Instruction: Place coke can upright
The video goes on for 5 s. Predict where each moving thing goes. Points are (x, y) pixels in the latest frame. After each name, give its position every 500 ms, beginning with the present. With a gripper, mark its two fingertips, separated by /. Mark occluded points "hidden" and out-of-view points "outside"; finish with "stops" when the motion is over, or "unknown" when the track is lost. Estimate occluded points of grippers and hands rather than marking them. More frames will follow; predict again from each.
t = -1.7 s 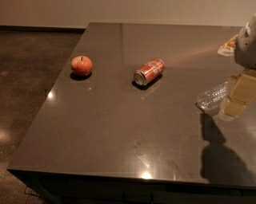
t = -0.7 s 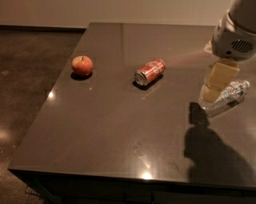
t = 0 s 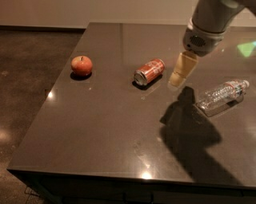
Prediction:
red coke can: (149, 72) (149, 72) (149, 72) (149, 72) (149, 72) (149, 72) (149, 72) (149, 72) (149, 72) (147, 72) (144, 71)
robot gripper: (172, 89)/(199, 48) (155, 76)/(196, 49) (145, 68)/(193, 52) (138, 63)/(191, 54) (134, 61)/(188, 55) (126, 61)/(180, 60) (123, 59)/(175, 64) (123, 56)/(172, 69) (126, 58)/(169, 73) (134, 62)/(161, 74) (138, 63)/(156, 72)

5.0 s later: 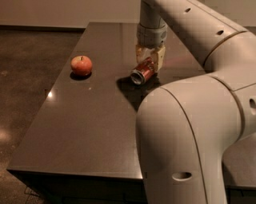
red coke can: (144, 71) (140, 67) (138, 61) (136, 55) (134, 52) (134, 50) (134, 49) (134, 48) (133, 49) (133, 49) (136, 52)
robot gripper: (138, 63)/(156, 72) (134, 61)/(153, 67) (130, 56)/(150, 60) (125, 51)/(147, 53) (123, 49)/(144, 49) (123, 47)/(141, 44) (123, 45)/(137, 40) (123, 44)/(135, 37) (123, 45)/(135, 38) (123, 46)/(134, 38) (126, 49)/(137, 41)

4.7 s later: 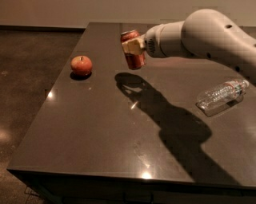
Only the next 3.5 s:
red coke can: (133, 50) (137, 52) (141, 55) (143, 58) (141, 60) (137, 61) (134, 62) (133, 63)
robot gripper: (123, 47)/(134, 39) (128, 50)/(139, 42) (133, 54)/(144, 46) (135, 57)/(147, 49) (134, 59)/(146, 51) (130, 60)/(142, 52) (127, 61)/(139, 53) (126, 62)/(138, 53)

